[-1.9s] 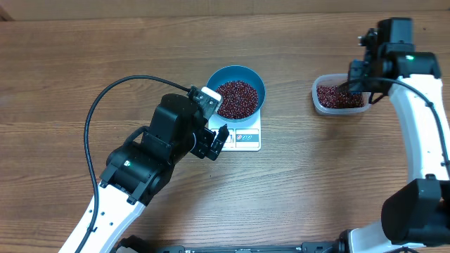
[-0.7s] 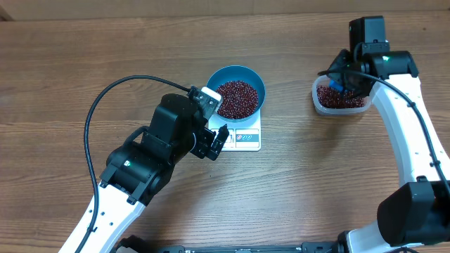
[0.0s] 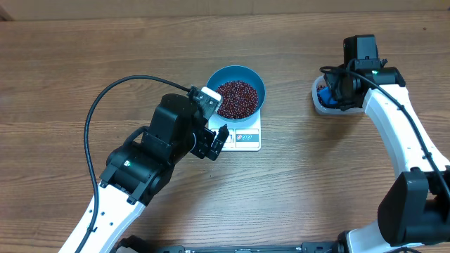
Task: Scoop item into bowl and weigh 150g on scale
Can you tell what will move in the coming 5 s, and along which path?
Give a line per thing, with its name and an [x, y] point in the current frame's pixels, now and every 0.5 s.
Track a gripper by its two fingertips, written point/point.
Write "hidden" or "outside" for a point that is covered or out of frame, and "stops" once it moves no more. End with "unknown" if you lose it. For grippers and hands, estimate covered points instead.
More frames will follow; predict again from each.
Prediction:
robot's right gripper: [335, 87]/[335, 87] [326, 79]/[341, 110] [324, 82]/[343, 110] [337, 70]/[364, 95] [337, 74]/[369, 95] [346, 79]/[389, 90] [357, 76]/[404, 87] stops

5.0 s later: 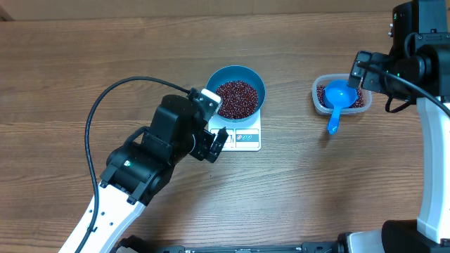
robot's left gripper: [187, 112]/[222, 132] [173, 121]/[209, 139] [142, 114]/[184, 126] [118, 130]/[163, 137] [121, 142]/[161, 144] [121, 148]/[159, 149] stops
robot's right gripper: [357, 76]/[404, 88] [357, 76]/[404, 88] [357, 76]/[404, 87] [357, 76]/[404, 87] [357, 76]/[404, 87] [357, 76]/[404, 87] [357, 76]/[404, 87] [357, 76]/[404, 87] [350, 33]/[395, 44] [321, 27]/[362, 35] [325, 51]/[364, 54]

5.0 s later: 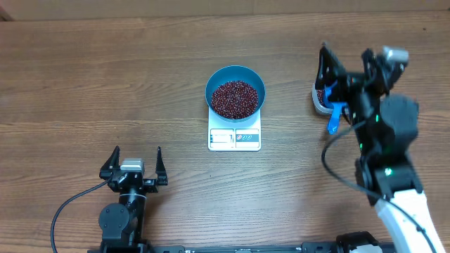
robot's right gripper: [325, 51]/[364, 54] [327, 105]/[364, 104] [322, 135]/[358, 132] [313, 145]/[350, 138] [311, 146]/[349, 137] [313, 145]/[352, 137] stops

